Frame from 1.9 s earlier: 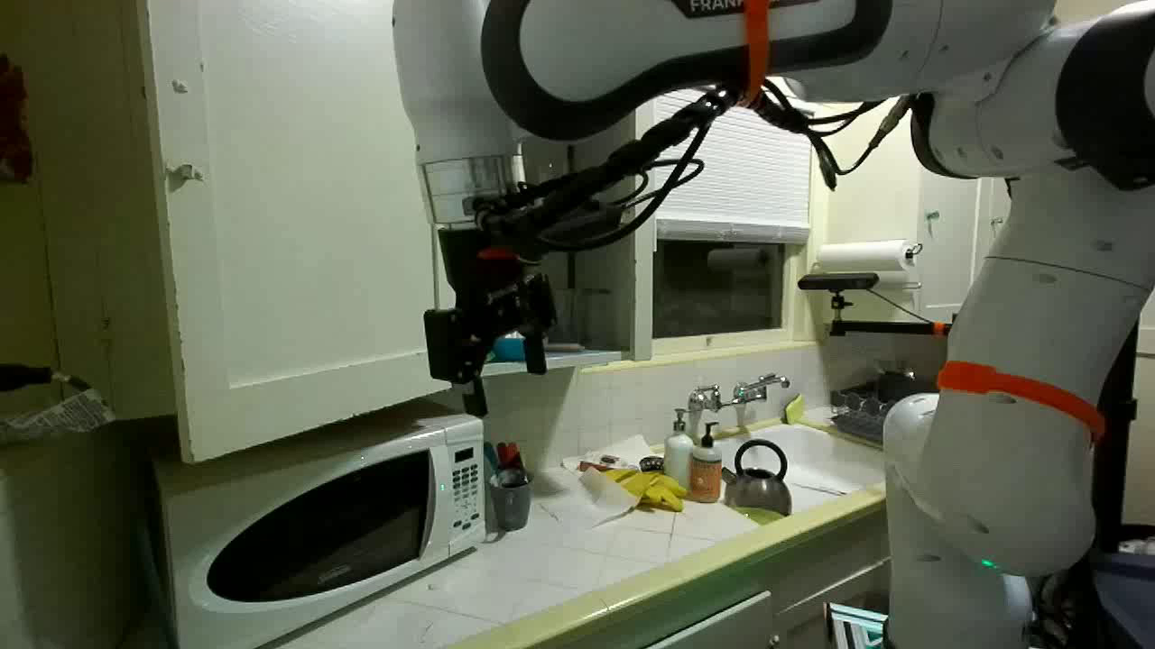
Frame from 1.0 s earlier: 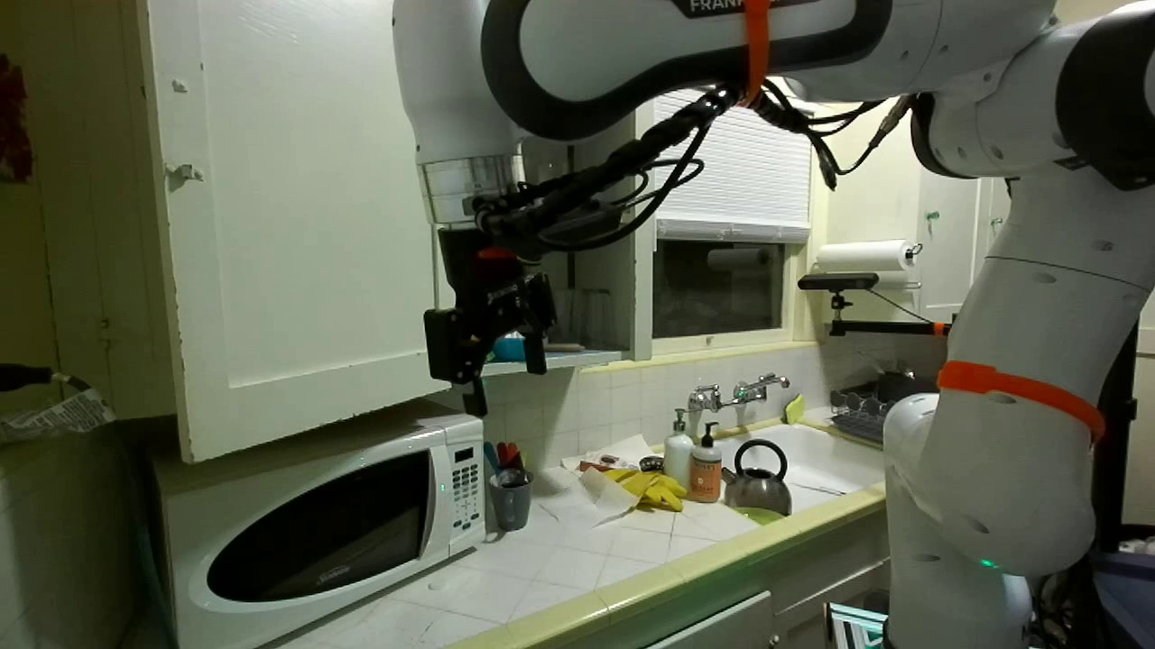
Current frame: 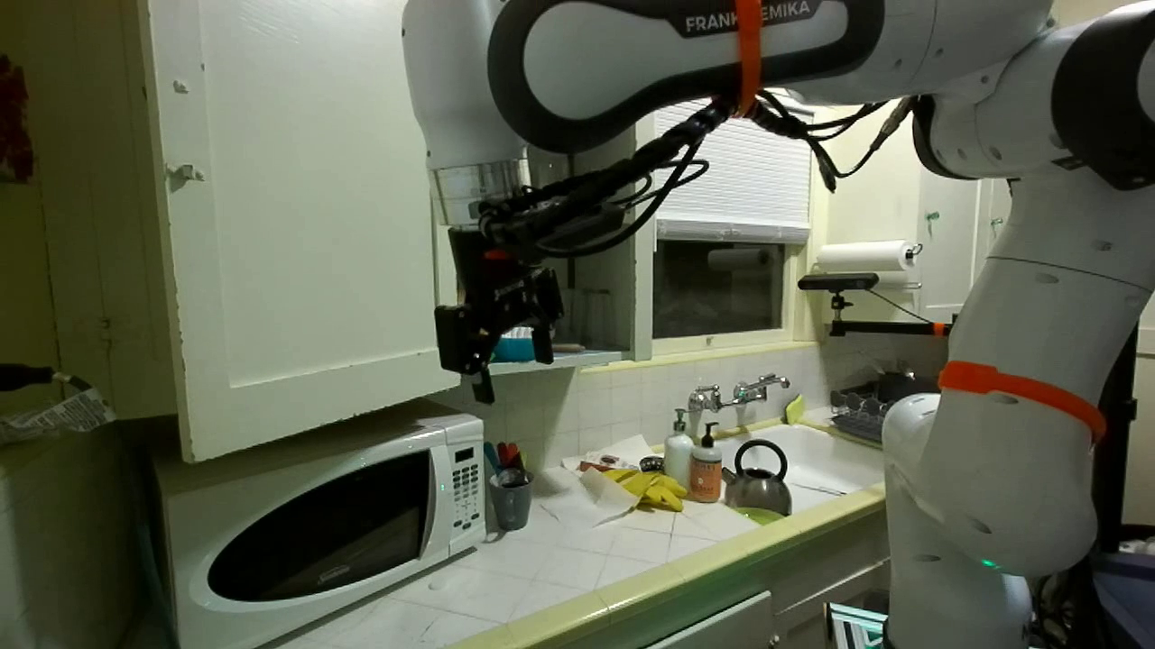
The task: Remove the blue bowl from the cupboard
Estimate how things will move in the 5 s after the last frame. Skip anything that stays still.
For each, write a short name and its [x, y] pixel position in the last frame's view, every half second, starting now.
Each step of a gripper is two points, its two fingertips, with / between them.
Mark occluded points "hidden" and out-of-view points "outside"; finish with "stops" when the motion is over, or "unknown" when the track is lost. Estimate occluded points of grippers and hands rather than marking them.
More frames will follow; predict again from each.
gripper: [543, 361]/[490, 398] [618, 318]/[569, 341] [647, 312]/[603, 317] [655, 325]/[615, 337] [690, 388]/[649, 404] [689, 393]/[645, 409] [670, 327]/[619, 331] [661, 316]/[611, 314] [610, 321]/[568, 304] [591, 308]/[556, 285] [570, 321]/[540, 294]

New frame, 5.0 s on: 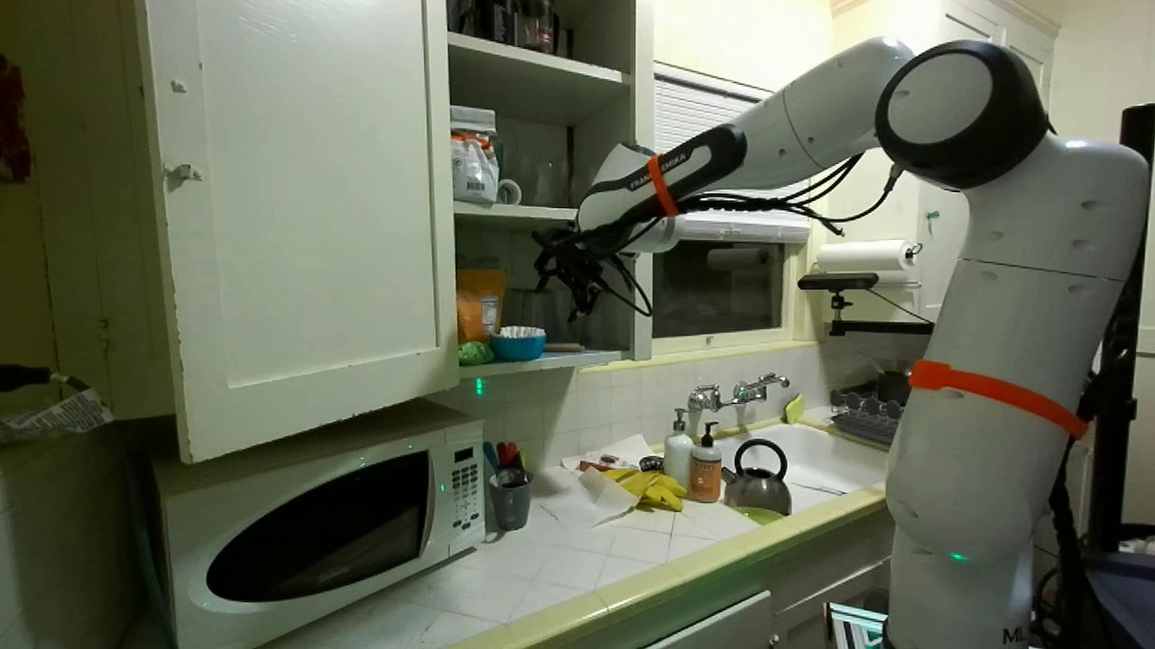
blue bowl: [516, 344] [513, 340] [510, 336] [510, 334] [545, 366] [581, 399] [614, 430] [628, 448] [666, 480] [697, 508] [697, 510]
gripper: [570, 321]/[540, 294] [552, 347]/[521, 321] [541, 357]/[519, 339] [531, 344]/[527, 340] [552, 342]/[550, 341] [616, 371]/[613, 371] [647, 435]/[645, 435] [653, 451]/[651, 450] [694, 486]/[693, 486] [712, 517]/[711, 516] [704, 515]/[699, 506]

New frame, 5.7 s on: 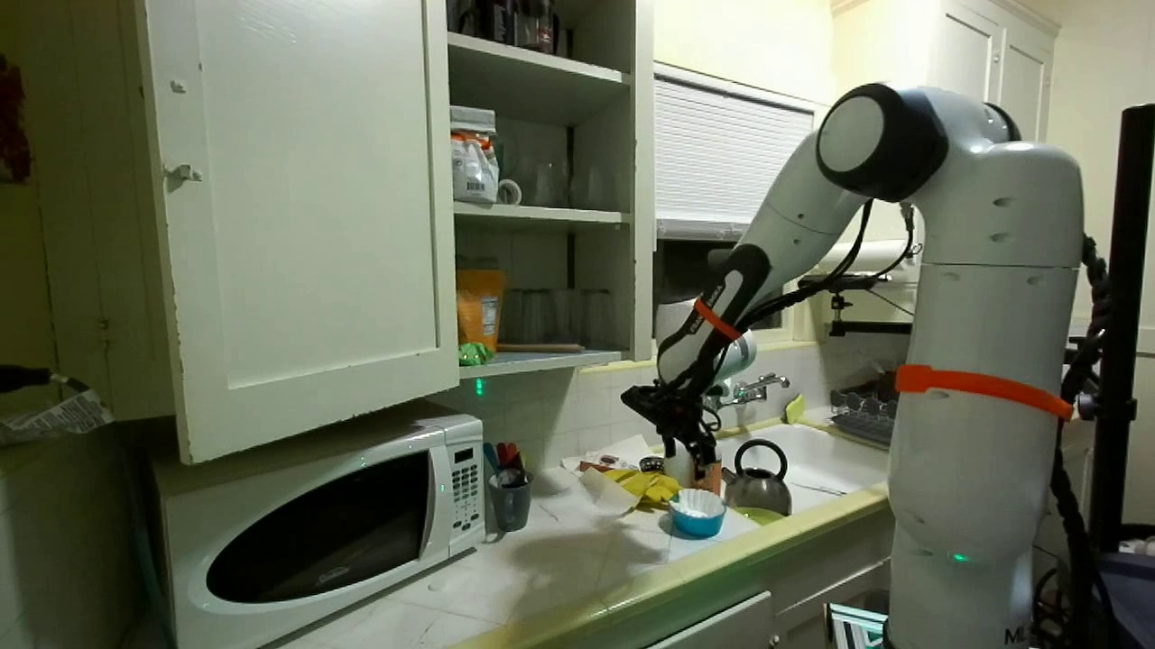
gripper: [699, 478]/[671, 457] [711, 421]/[670, 409] [729, 387]/[683, 387] [728, 371]/[683, 380] [722, 365]/[677, 375] [699, 318]/[661, 330] [695, 306]/[660, 319] [690, 306]/[655, 318] [648, 302]/[619, 312] [632, 303]/[609, 314] [625, 307]/[604, 320]

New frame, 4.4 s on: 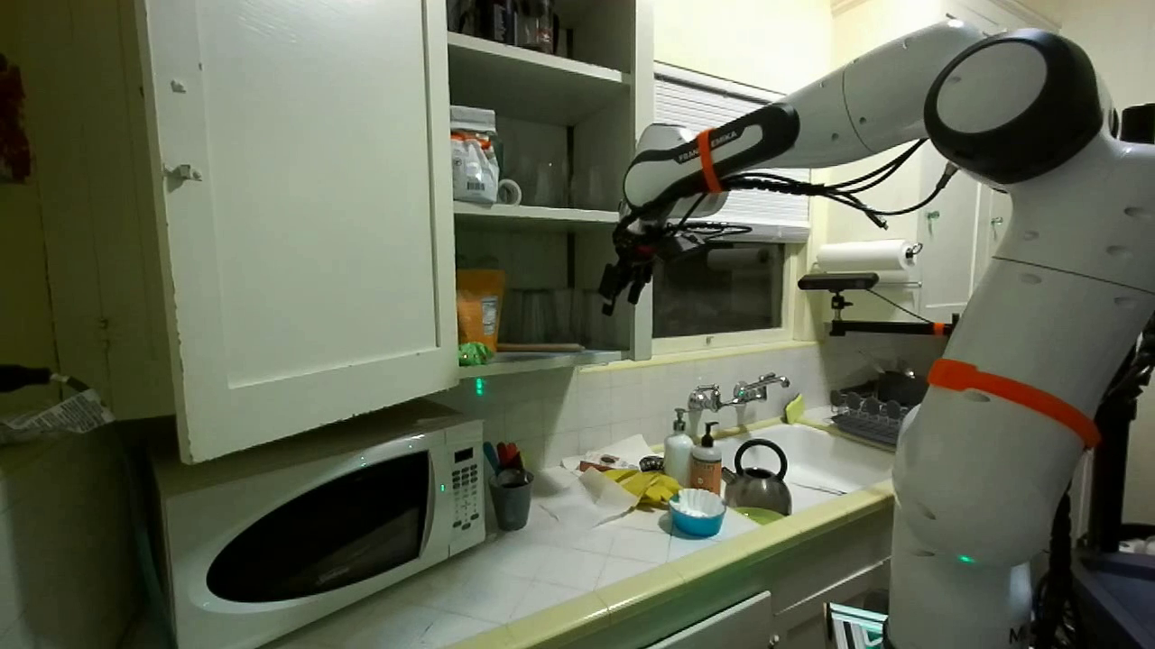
gripper: [632, 304]/[609, 315] [628, 304]/[607, 317] [620, 312]/[599, 325] [620, 312]/[599, 326] [600, 320]/[580, 335] [584, 316]/[564, 331] [585, 330]/[561, 341] [590, 334]/[562, 342] [594, 341]/[562, 347] [590, 348]/[558, 353] [583, 348]/[551, 352]

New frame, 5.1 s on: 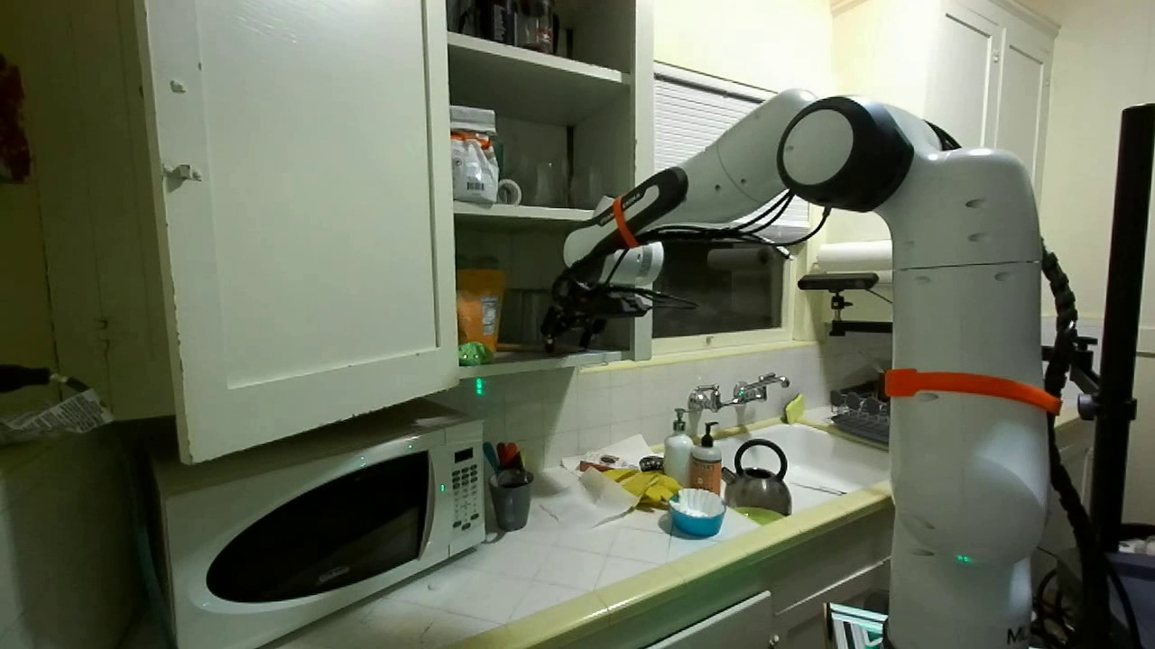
wooden spoon: [525, 348] [519, 349] [514, 350] [513, 351] [528, 347] [542, 343] [558, 343] [576, 343] [596, 345] [627, 394] [654, 433]
orange pouch: [476, 312] [476, 312] [476, 312] [477, 312] [482, 316] [487, 319] [535, 558] [538, 572] stops
green packet: [473, 353] [473, 353] [473, 353] [473, 357] [479, 412] [485, 467] [518, 586] stops
gripper: [582, 349]/[550, 353] [567, 349]/[538, 354] [557, 356]/[538, 359] [558, 359]/[551, 361] [572, 351]/[565, 352] [605, 341]/[599, 343] [625, 335]/[618, 338] [657, 326]/[653, 328] [680, 325]/[680, 326] [705, 365]/[706, 364] [729, 392]/[725, 393]

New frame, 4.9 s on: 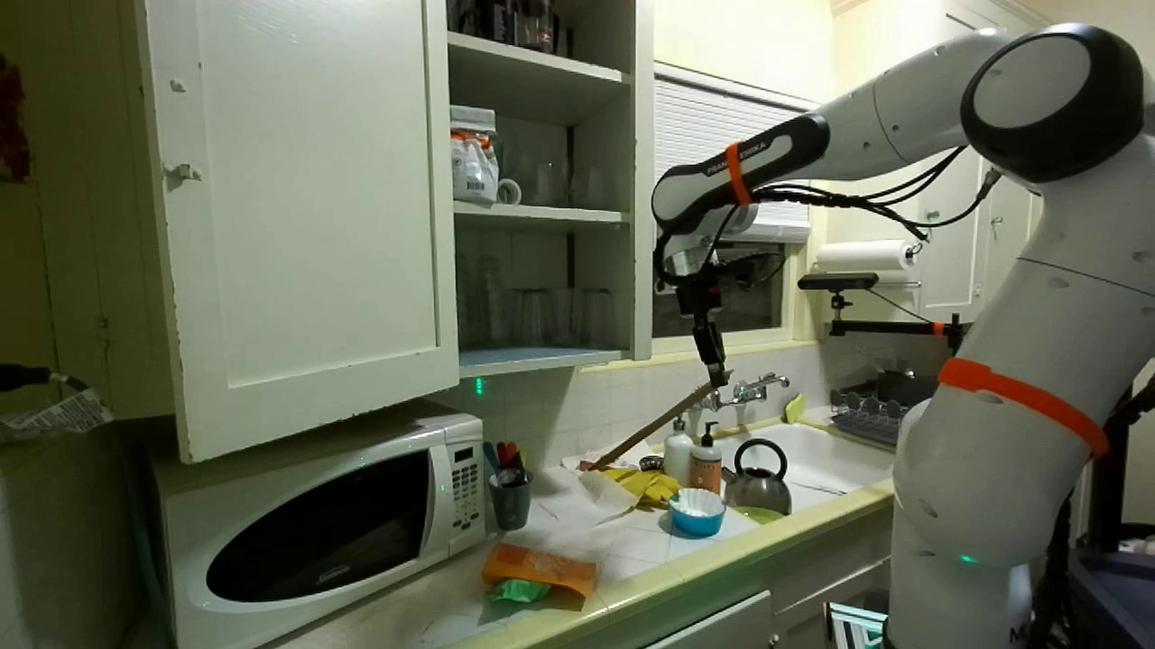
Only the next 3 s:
wooden spoon: [650, 429] [665, 443] [645, 441] [639, 451] [618, 464] [621, 495] [626, 521]
gripper: [723, 386]/[721, 387] [730, 405]/[723, 408] [710, 412]/[700, 414] [697, 431]/[686, 433] [661, 458]/[649, 461] [654, 474]/[643, 479] [662, 484]/[635, 497]

